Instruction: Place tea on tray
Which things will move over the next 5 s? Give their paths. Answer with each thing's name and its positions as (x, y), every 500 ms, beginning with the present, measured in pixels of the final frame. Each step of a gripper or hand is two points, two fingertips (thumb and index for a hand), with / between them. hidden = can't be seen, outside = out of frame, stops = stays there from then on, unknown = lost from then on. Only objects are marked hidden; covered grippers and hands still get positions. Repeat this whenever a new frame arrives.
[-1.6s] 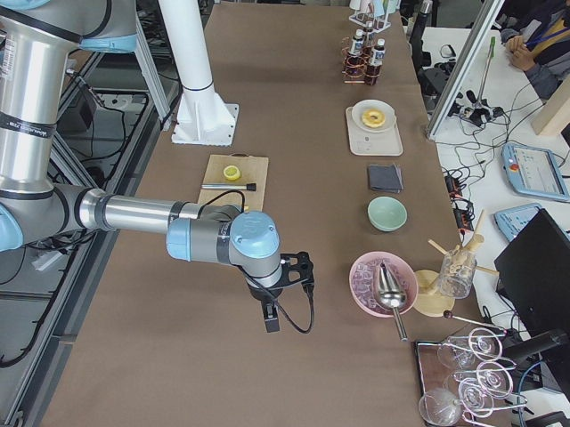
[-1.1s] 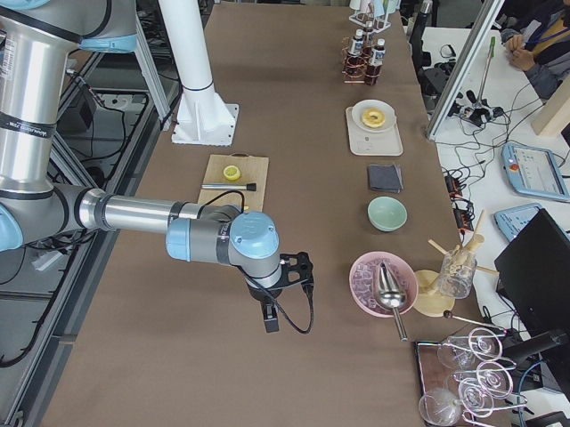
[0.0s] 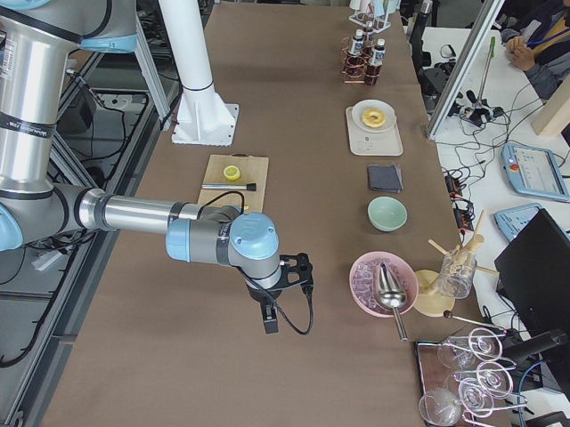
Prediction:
robot's left gripper: outside outside outside outside outside outside outside outside outside outside (346, 1)/(343, 9)
robot's right gripper: (269, 293)/(273, 327) (269, 293)/(273, 327) (269, 293)/(273, 327) (269, 293)/(273, 326) (269, 292)/(273, 326) (269, 292)/(272, 326) (269, 294)/(272, 327) (268, 295)/(272, 329) (266, 296)/(269, 330) (264, 297)/(267, 331) (262, 301)/(264, 335)

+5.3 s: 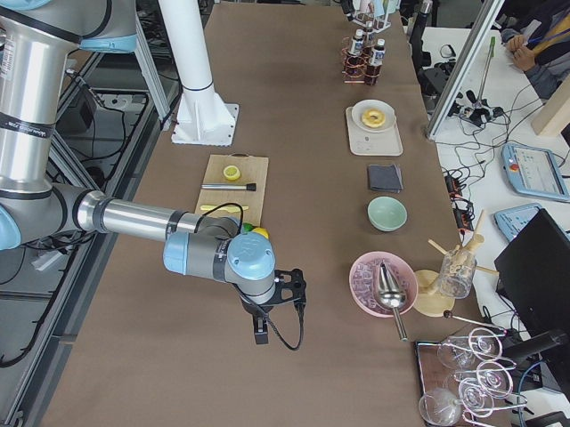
dark tea bottle with white cap: (354, 54) (354, 54) (354, 54) (354, 54) (354, 54) (354, 54) (354, 54) (354, 53) (353, 38) (352, 24) (343, 25)
hand on the left: (524, 41)/(518, 49) (523, 38)/(518, 47) (522, 34)/(518, 46) (522, 31)/(518, 44) (523, 33)/(518, 44) (525, 35)/(519, 44) (526, 34)/(521, 42) (527, 34)/(523, 41) stops
robot's left gripper: (352, 9)/(351, 17) (359, 19)/(358, 28) (360, 22)/(359, 31) (359, 24)/(359, 32) (359, 25)/(359, 33) (359, 26)/(359, 33) (358, 29)/(358, 35) (358, 31)/(358, 35) (361, 22)/(361, 25) outside/(361, 2) outside

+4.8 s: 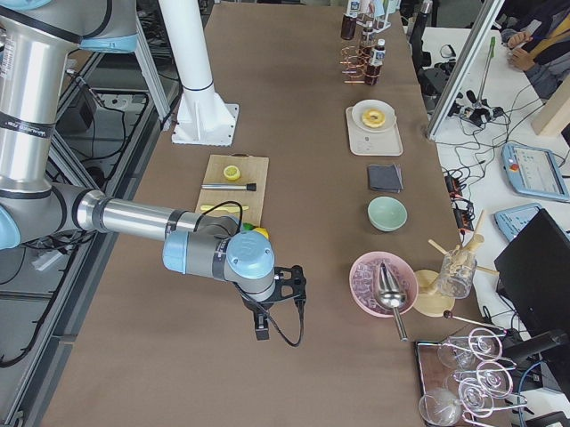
dark tea bottle with white cap: (351, 16) (334, 35) (316, 55) (311, 90) (309, 107) (308, 109) stops
hand on the right: (518, 48)/(509, 52) (518, 46)/(509, 48) (517, 43)/(509, 44) (521, 43)/(509, 43) (523, 43)/(510, 43) (525, 43)/(510, 43) (526, 43)/(510, 43) (527, 44)/(511, 44) stops
robot's left gripper: outside outside (317, 31)/(318, 34) (312, 69)/(313, 73) (310, 91)/(310, 96) (309, 92)/(309, 97) (308, 84)/(308, 96) (307, 74)/(306, 86) (320, 49)/(317, 61) (327, 30)/(323, 40) (332, 3)/(325, 13)
robot's right gripper: (262, 297)/(264, 331) (262, 297)/(264, 331) (263, 297)/(265, 331) (264, 296)/(266, 330) (265, 294)/(268, 328) (265, 295)/(267, 329) (263, 296)/(265, 330) (266, 291)/(267, 325) (277, 271)/(279, 304) (284, 259)/(287, 291) (292, 250)/(294, 281)

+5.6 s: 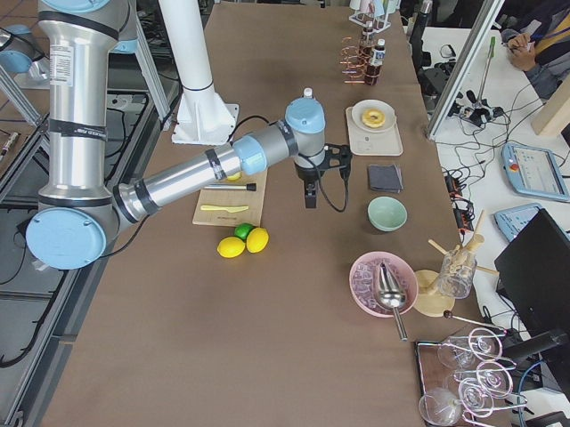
dark tea bottle with white cap: (306, 112) (306, 112) (306, 112) (306, 112) (306, 112) (306, 112) (307, 111) (311, 109) (344, 103) (361, 110) (374, 120)
robot's right gripper: (313, 181)/(312, 207) (308, 116)/(307, 137) (295, 85)/(295, 102) (297, 79)/(296, 93) (306, 85)/(305, 97) (309, 90)/(309, 100) (309, 93)/(309, 98) (319, 80)/(318, 85) (357, 80)/(357, 84) (393, 90)/(393, 94) (393, 100)/(393, 105)

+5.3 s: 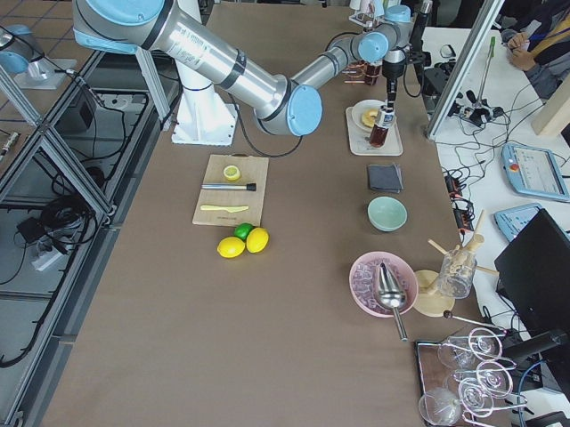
hand on the left: (526, 36)/(522, 44) (526, 36)/(522, 44) (526, 36)/(522, 44) (526, 36)/(522, 44) (526, 36)/(522, 44) (532, 26)/(527, 32) (539, 13)/(534, 18) (545, 4)/(540, 7) (538, 20)/(532, 25) (527, 28)/(519, 34) (514, 34)/(503, 40)
robot's left gripper: outside/(324, 4) outside/(325, 4) outside/(325, 4) outside/(325, 5) outside/(325, 5) outside/(325, 5) outside outside outside outside outside
robot's right gripper: (389, 103)/(390, 108) (387, 104)/(387, 109) (386, 107)/(386, 112) (386, 107)/(386, 112) (385, 105)/(385, 113) (387, 93)/(388, 107) (374, 105)/(376, 121) (352, 149)/(355, 167) (332, 209)/(337, 233) (317, 277)/(325, 309) (314, 289)/(321, 322)

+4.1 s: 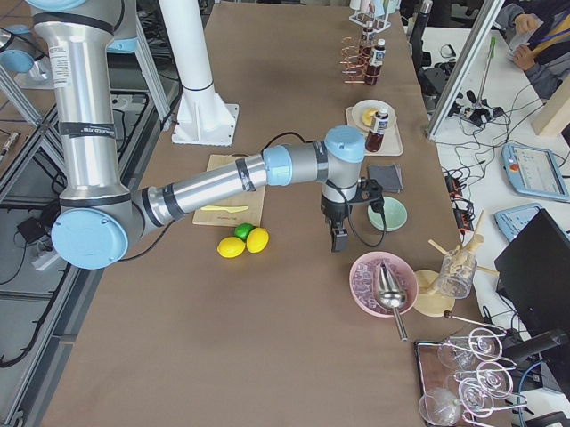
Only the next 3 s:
hand on the left: (537, 23)/(531, 29) (524, 29)/(516, 35) (511, 35)/(500, 41) (499, 40)/(486, 47) stops
robot's right gripper: (329, 225)/(335, 252) (315, 283)/(323, 316) stops

